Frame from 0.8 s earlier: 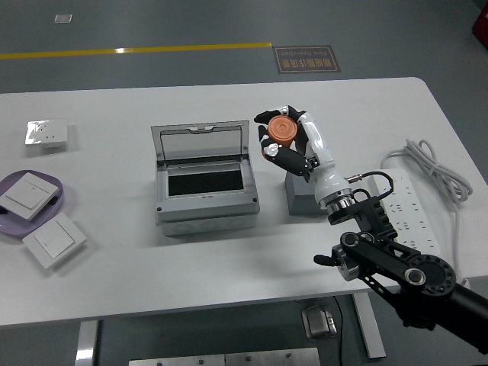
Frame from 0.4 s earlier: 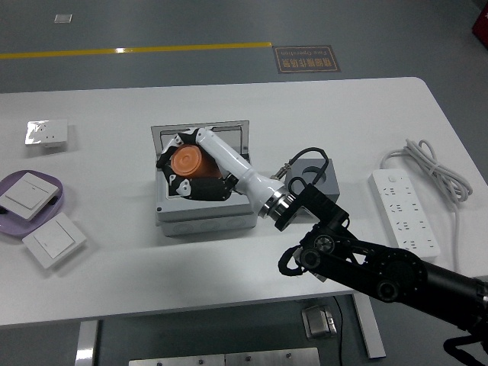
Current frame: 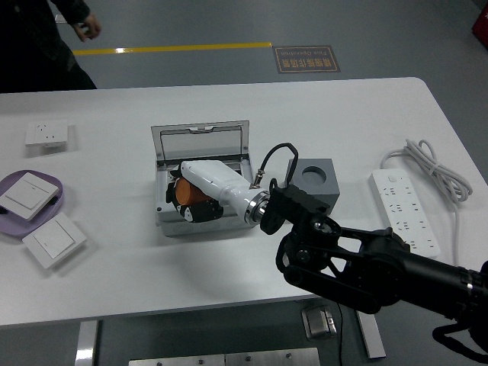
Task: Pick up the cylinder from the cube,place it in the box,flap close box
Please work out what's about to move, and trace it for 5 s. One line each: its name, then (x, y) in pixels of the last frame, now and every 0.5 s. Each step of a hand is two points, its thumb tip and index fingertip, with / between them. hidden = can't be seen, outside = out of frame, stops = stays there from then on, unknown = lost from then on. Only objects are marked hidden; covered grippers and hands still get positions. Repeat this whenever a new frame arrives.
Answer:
orange cylinder: (194, 191) (217, 162) (208, 173) (202, 179) hidden hidden hidden hidden hidden hidden hidden
transparent hinged box lid: (201, 142) (201, 142) (201, 143) (201, 143) (201, 143) (201, 142) (201, 154) (202, 167) (204, 176) stops
white and black robot hand: (175, 204)/(168, 199) (204, 176)/(194, 165) (187, 185)/(186, 153) (172, 180)/(179, 134) (173, 143)/(185, 100) (201, 143)/(210, 109) (201, 172)/(207, 136) (211, 171)/(215, 137) (230, 151)/(234, 121) (312, 116)/(316, 97) (371, 97)/(378, 81)
human hand on the left: outside outside outside outside (160, 119)/(143, 157) (171, 125)/(152, 169) (175, 129)/(152, 169) (131, 87)/(117, 122) (85, 43)/(82, 74) outside outside
human hand on the right: (83, 40)/(89, 37) (243, 124)/(262, 132) (236, 131)/(259, 151) (229, 132)/(257, 157) (224, 126)/(253, 155) (225, 125)/(253, 156) (227, 130)/(258, 150) (213, 107)/(234, 117) (157, 80)/(165, 82) outside outside

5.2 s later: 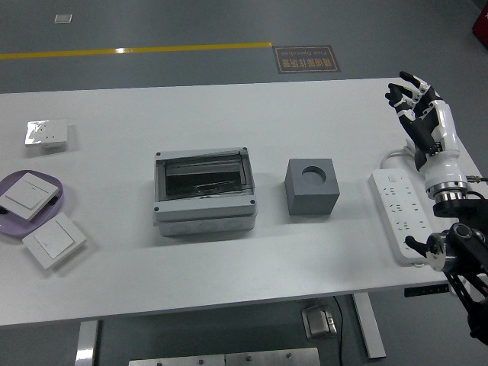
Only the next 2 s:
white and black robot hand: (391, 91)/(400, 74) (390, 102)/(400, 87) (384, 106)/(393, 93) (381, 109)/(392, 94) (377, 109)/(389, 93)

